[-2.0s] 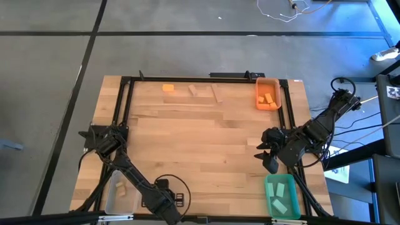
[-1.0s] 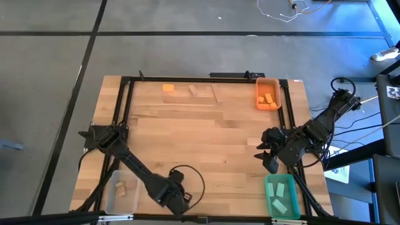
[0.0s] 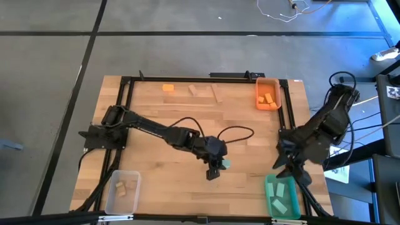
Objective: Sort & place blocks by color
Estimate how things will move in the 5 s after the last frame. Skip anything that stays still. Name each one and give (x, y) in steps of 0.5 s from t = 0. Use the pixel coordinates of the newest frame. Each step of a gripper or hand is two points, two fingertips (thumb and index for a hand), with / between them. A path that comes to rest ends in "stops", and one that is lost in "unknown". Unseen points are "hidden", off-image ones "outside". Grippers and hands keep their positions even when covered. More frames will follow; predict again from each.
green block: (225, 164) (232, 158) (235, 154) (234, 159) (234, 159) (235, 160) (236, 161) (235, 162) (233, 159) (238, 163) (250, 166)
robot's left gripper: (225, 163)/(226, 168) (235, 157)/(235, 163) (237, 155)/(237, 160) (236, 160)/(235, 164) (236, 159)/(235, 163) (237, 160)/(236, 164) (238, 161)/(236, 165) (237, 161)/(235, 164) (234, 156)/(233, 160) (222, 154)/(221, 159) (215, 140)/(214, 146)
robot's right gripper: (276, 178)/(273, 170) (275, 163)/(273, 154) (272, 168)/(269, 159) (255, 164)/(253, 154) (240, 163)/(239, 154) (236, 165)/(234, 156) (233, 165)/(230, 156) (231, 164)/(229, 159) (231, 162)/(229, 157) (233, 163)/(231, 158) (249, 163)/(247, 157)

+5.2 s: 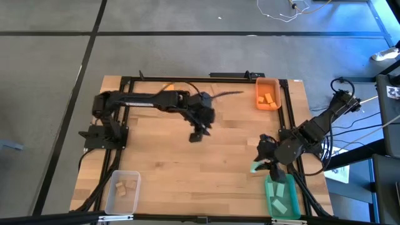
green block: (256, 167) hidden hidden hidden hidden (274, 194) stops
hand on the left: outside outside outside outside outside outside outside (139, 205)/(142, 196) (141, 201)/(144, 192) (144, 197)/(146, 188) (148, 199)/(151, 191)
robot's left gripper: (210, 130)/(209, 136) (199, 112)/(197, 119) (197, 114)/(196, 121) (197, 117)/(195, 124) (182, 103)/(183, 109) (172, 79)/(175, 84) (173, 77)/(176, 82) (172, 81)/(172, 86) (171, 83)/(171, 88) (172, 85)/(171, 89) (173, 88)/(172, 92)
robot's right gripper: (255, 169)/(254, 163) (283, 196)/(283, 191) (279, 198)/(279, 192) (280, 199)/(280, 189) (278, 187)/(282, 177) (243, 131)/(252, 125) (240, 94)/(249, 89) (231, 77)/(239, 72) (229, 76)/(237, 72) stops

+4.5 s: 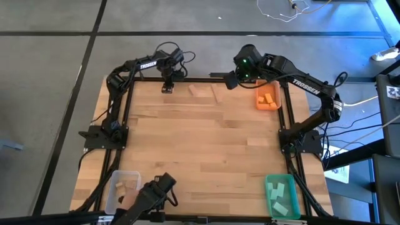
orange block: hidden hidden hidden (194, 63) (197, 66) (198, 69) (199, 70) (204, 70) (206, 68) (208, 66) (220, 67)
hand on the left: (144, 197)/(146, 188) (148, 199)/(151, 191) (149, 203)/(152, 194) (164, 212)/(168, 202) (174, 218)/(180, 207) (178, 221)/(186, 212) outside outside outside outside (179, 206)/(184, 194)
robot's left gripper: (172, 85)/(171, 89) (173, 88)/(172, 92) (175, 86)/(175, 90) (194, 68)/(194, 71) (205, 61)/(203, 64) (205, 65)/(201, 68) (206, 67)/(203, 70) (210, 68)/(207, 72) (213, 69)/(210, 73) (214, 66)/(211, 72) (208, 54)/(206, 61)
robot's right gripper: (228, 76)/(236, 72) (228, 76)/(236, 72) (229, 78)/(235, 71) (227, 87)/(229, 78) (220, 96)/(221, 88) (208, 84)/(210, 77) (203, 77)/(204, 70) (200, 78)/(201, 70) (199, 76)/(201, 69) (200, 74)/(201, 70) (206, 75)/(208, 70)

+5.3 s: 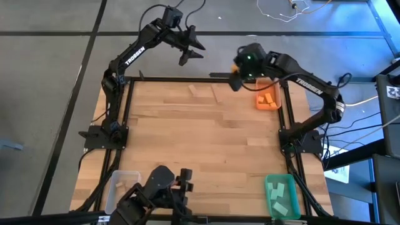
orange block: (236, 69) hidden hidden hidden (266, 96) (270, 91) stops
hand on the left: (174, 199)/(179, 187) (176, 201)/(182, 189) (177, 201)/(182, 189) (177, 201)/(182, 189) (175, 201)/(179, 189) (168, 199)/(173, 189) (175, 199)/(181, 194) (177, 198)/(182, 193) (176, 198)/(181, 193) (176, 202)/(181, 196) (176, 210)/(181, 205)
robot's left gripper: (205, 49)/(204, 57) (206, 50)/(205, 57) (207, 51)/(205, 58) (206, 51)/(205, 58) (201, 50)/(201, 57) (194, 76)/(192, 82) (195, 88)/(191, 93) (196, 89)/(192, 94) (196, 90)/(192, 94) (196, 93)/(193, 97) (193, 104)/(190, 107)
robot's right gripper: (229, 74)/(233, 70) (268, 86)/(273, 84) (264, 98)/(269, 97) (262, 99)/(270, 99) (258, 95)/(267, 95) (242, 82)/(250, 80) stops

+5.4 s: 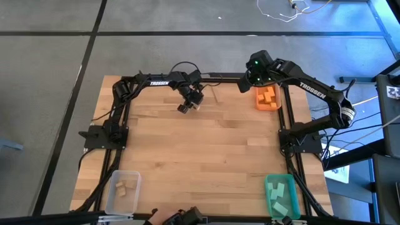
short wooden block: (197, 106) (197, 106) (198, 106) (197, 106) (193, 106) (198, 102) (202, 98) (206, 95) (208, 97) stops
hand on the left: (176, 218)/(181, 212) (176, 218)/(181, 212) (175, 219)/(180, 214) (173, 222)/(178, 217) (170, 223)/(174, 219) outside outside outside outside outside outside
robot's left gripper: (195, 108)/(193, 111) (196, 107)/(193, 111) (196, 107)/(194, 111) (196, 108)/(194, 111) (192, 105)/(191, 109) (193, 98)/(192, 102) (200, 97)/(199, 100) (206, 94)/(205, 97) (210, 95)/(208, 98) stops
robot's right gripper: (240, 83)/(247, 79) (240, 83)/(247, 79) (240, 83)/(247, 79) (240, 83)/(247, 79) (239, 86)/(245, 80) (234, 98)/(235, 89) (222, 100)/(219, 90) (214, 103)/(211, 93) stops

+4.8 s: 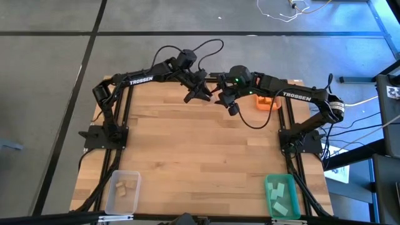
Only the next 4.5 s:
robot's left gripper: (213, 96)/(211, 99) (213, 95)/(212, 98) (213, 96)/(212, 98) (211, 89)/(211, 91) (207, 81)/(207, 83) (205, 78)/(205, 80) (205, 78)/(205, 80) (205, 78)/(205, 80) (204, 75)/(204, 77) (203, 70)/(204, 73)
robot's right gripper: (213, 103)/(210, 94) (212, 106)/(208, 97) (211, 105)/(207, 96) (215, 98)/(214, 89) (222, 86)/(226, 81) (225, 90)/(230, 87) (224, 92)/(229, 89) (226, 94)/(229, 91) (224, 95)/(227, 93) (223, 95)/(225, 91)

